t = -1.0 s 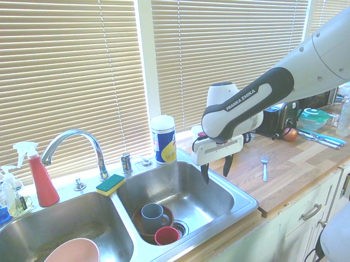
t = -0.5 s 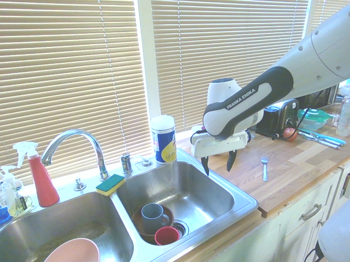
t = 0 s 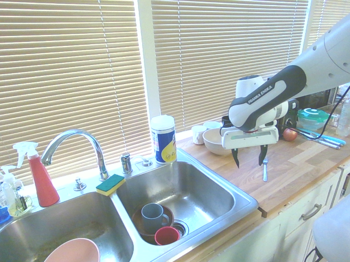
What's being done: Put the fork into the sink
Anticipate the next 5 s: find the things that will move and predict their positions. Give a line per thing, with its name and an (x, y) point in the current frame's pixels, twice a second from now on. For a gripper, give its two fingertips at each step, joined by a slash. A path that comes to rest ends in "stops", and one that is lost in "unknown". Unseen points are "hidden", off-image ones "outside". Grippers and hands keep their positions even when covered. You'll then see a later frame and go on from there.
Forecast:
silver fork: (265, 169) (265, 169) (265, 169) (265, 169) (265, 169) (265, 167) (264, 161) (249, 140) (200, 162) (182, 194) (182, 218)
robot gripper: (238, 168)/(260, 166) (255, 168)/(276, 168) (258, 168)/(275, 168) (259, 168)/(273, 168) (261, 168)/(270, 168) (264, 165)/(267, 165) (262, 158)/(264, 158) (247, 138)/(249, 137) (197, 160)/(200, 160) (178, 191)/(181, 190) (178, 215)/(181, 214)

